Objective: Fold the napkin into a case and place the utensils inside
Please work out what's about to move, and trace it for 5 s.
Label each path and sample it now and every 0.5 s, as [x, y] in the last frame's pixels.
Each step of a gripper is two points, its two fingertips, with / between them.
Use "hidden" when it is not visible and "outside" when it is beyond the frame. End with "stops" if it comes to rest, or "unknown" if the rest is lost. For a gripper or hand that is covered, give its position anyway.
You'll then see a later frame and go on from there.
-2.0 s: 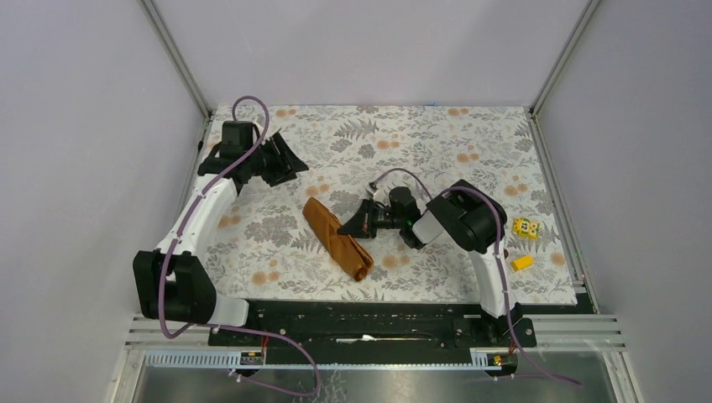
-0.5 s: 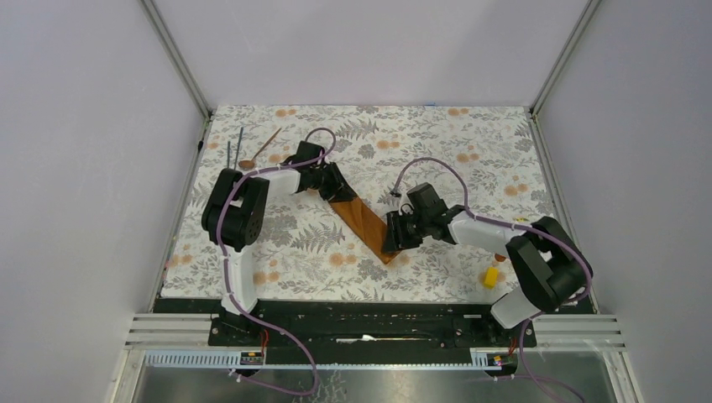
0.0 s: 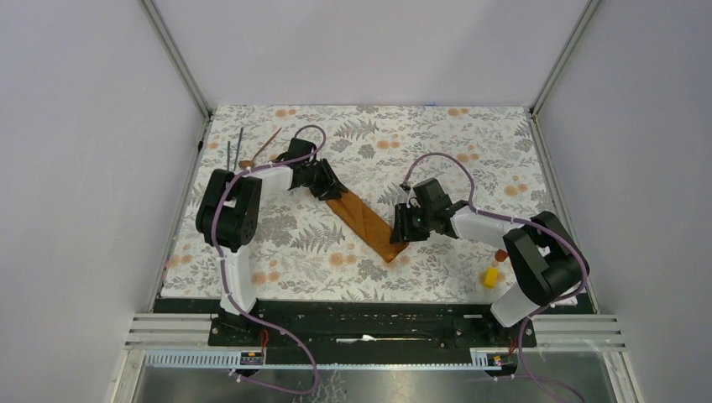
brown folded napkin: [365, 225] [365, 233] [364, 246] [366, 260] stops
copper spoon: [259, 150] [259, 150] [259, 150] [259, 150] [259, 150] [259, 150] [259, 150] [259, 150] [272, 159] [309, 171] [335, 174]
robot's left gripper: [341, 196]/[347, 191] [326, 216]/[334, 211] [322, 247]/[330, 242] [323, 267]/[332, 262] [317, 256]/[332, 248] [263, 166]/[289, 152] [255, 147]/[282, 148] [247, 153]/[268, 152] [271, 156]/[271, 156] [309, 190]/[309, 190] [338, 176]/[338, 176]
robot's right gripper: [391, 240]/[400, 239] [392, 228]/[405, 225] [383, 249]/[393, 247] [393, 267]/[402, 266] [390, 271]/[402, 270] [377, 239]/[395, 233] [379, 247]/[395, 241] [380, 239]/[395, 235] [380, 238]/[395, 233] [378, 221]/[401, 220] [353, 201]/[375, 199]

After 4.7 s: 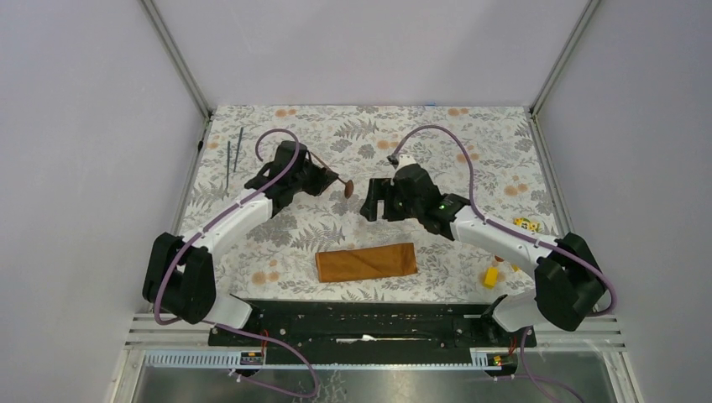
copper spoon: [332, 174] [337, 174] hidden [363, 195] [379, 222] [391, 242] [393, 247] [392, 249] [391, 250] [387, 255] [380, 256]
robot's left gripper: [335, 175]/[335, 175] [340, 174]/[340, 174] [341, 176]/[341, 176] [345, 189]/[350, 169] [329, 212]/[342, 206] [322, 256]/[327, 253] [318, 263]/[325, 260] [317, 267]/[323, 263] stops
robot's right gripper: [362, 211]/[386, 208] [349, 197]/[365, 194] [356, 184]/[367, 183] [376, 189]/[376, 189] [435, 212]/[435, 212] [426, 234]/[426, 234] [426, 240]/[426, 240] [423, 241]/[423, 241] [421, 245]/[421, 245] [411, 251]/[411, 251] [398, 252]/[398, 252]

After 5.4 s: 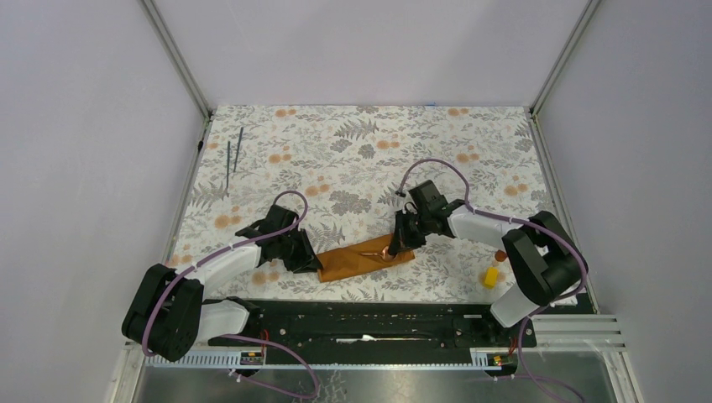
dark blue chopstick: [238, 149] [238, 149] [238, 149] [238, 149] [238, 149] [238, 149] [238, 149] [241, 152] [266, 172] [332, 190] [332, 187]
dark blue chopstick: [228, 166] [228, 166] [228, 166] [228, 166] [228, 166] [228, 166] [228, 166] [239, 163] [272, 180] [349, 198] [356, 198]
robot's left gripper: [317, 269]/[321, 266] [316, 268]/[321, 266] [315, 268]/[320, 266] [294, 246]/[319, 233] [226, 181]/[251, 166] [219, 168]/[243, 158] [224, 156]/[240, 150] [237, 153]/[242, 152] [263, 173]/[265, 172] [337, 197]/[337, 196] [339, 210]/[345, 187]
robot's right gripper: [390, 251]/[390, 251] [388, 242]/[389, 242] [386, 243]/[392, 241] [385, 218]/[405, 209] [383, 238]/[402, 230] [383, 238]/[401, 230] [383, 238]/[401, 230] [383, 238]/[402, 230] [382, 240]/[401, 233] [380, 238]/[398, 232] [379, 221]/[400, 224]

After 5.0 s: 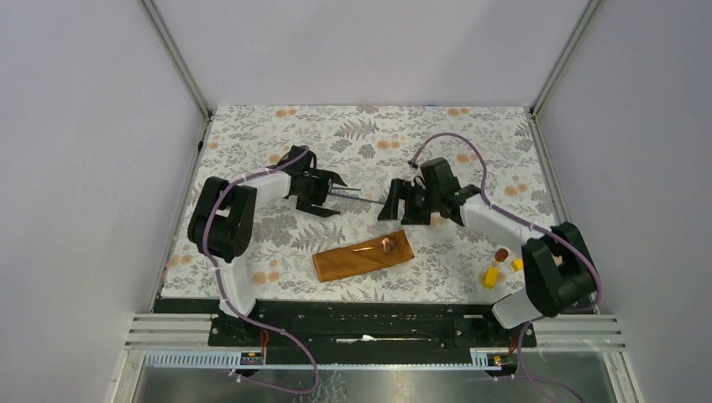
dark blue chopstick: [332, 187] [332, 187] [332, 187] [332, 187] [332, 186] [331, 186] [333, 186] hidden hidden [330, 175] [315, 180]
dark blue chopstick: [356, 198] [356, 198] [355, 198] [349, 195] [347, 196] [347, 196] [345, 200] [334, 202] [324, 202] [308, 188] [307, 187]
robot's left gripper: [338, 211]/[345, 187] [294, 189]/[316, 172] [289, 200]/[312, 186] [286, 198]/[310, 185] [295, 217]/[313, 206] [332, 185]/[347, 188] [347, 195]/[352, 197] [335, 201]/[336, 201] [335, 205]/[336, 205] [326, 167]/[326, 167] [310, 176]/[310, 176]
robot's right gripper: [379, 217]/[400, 221] [371, 202]/[387, 211] [375, 197]/[385, 207] [369, 191]/[377, 201] [354, 196]/[363, 204] [389, 204]/[402, 210] [393, 218]/[405, 223] [395, 224]/[404, 228] [396, 227]/[404, 231] stops

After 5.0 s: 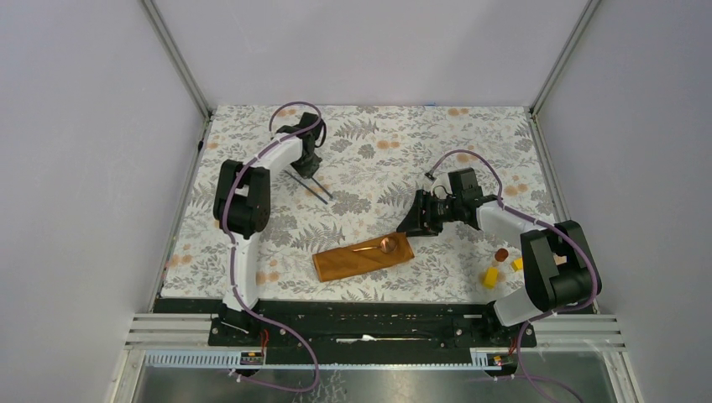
dark blue chopstick: [314, 180] [308, 181] [308, 182] [308, 184] [308, 186] [308, 186] [325, 189] [344, 191] hidden hidden [512, 189]
dark blue chopstick: [307, 187] [307, 187] [307, 187] [307, 187] [307, 187] [307, 187] [324, 191] [343, 193] [360, 210] [370, 220] [370, 220]
robot's left gripper: [308, 176]/[308, 176] [301, 179]/[305, 176] [293, 179]/[311, 158] [301, 196]/[314, 176] [304, 196]/[311, 185] [309, 189]/[309, 189] [324, 191]/[324, 191] [346, 189]/[346, 189] [363, 199]/[363, 199] [368, 194]/[378, 198] [367, 202]/[379, 206]
robot's right gripper: [397, 230]/[405, 233] [397, 230]/[405, 233] [396, 230]/[404, 233] [396, 227]/[403, 231] [396, 230]/[403, 233] [397, 226]/[404, 230] [399, 228]/[407, 230] [393, 219]/[405, 225] [386, 194]/[395, 202] [436, 170]/[461, 181] [507, 170]/[524, 191]

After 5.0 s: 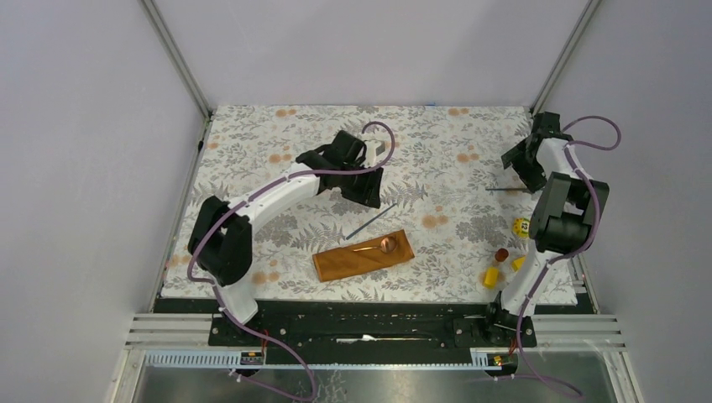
dark blue chopstick: [512, 189] [512, 189] [511, 187] [465, 178] [422, 173] [383, 176] hidden hidden hidden hidden hidden
robot's left gripper: [368, 202]/[379, 206] [354, 200]/[366, 204] [345, 190]/[357, 195] [338, 189]/[350, 194] [329, 192]/[342, 196] [319, 191]/[333, 194] [315, 192]/[328, 195] [315, 193]/[328, 196] [313, 193]/[326, 196] stops
robot's right gripper: [507, 169]/[525, 190] [511, 185]/[518, 194] [511, 187]/[511, 187] [444, 172]/[444, 172] [421, 173]/[421, 173] [373, 182]/[373, 182] [364, 199]/[364, 199] [375, 221]/[368, 195] [378, 226]/[376, 199] [373, 220]/[372, 192] [362, 214]/[359, 190]

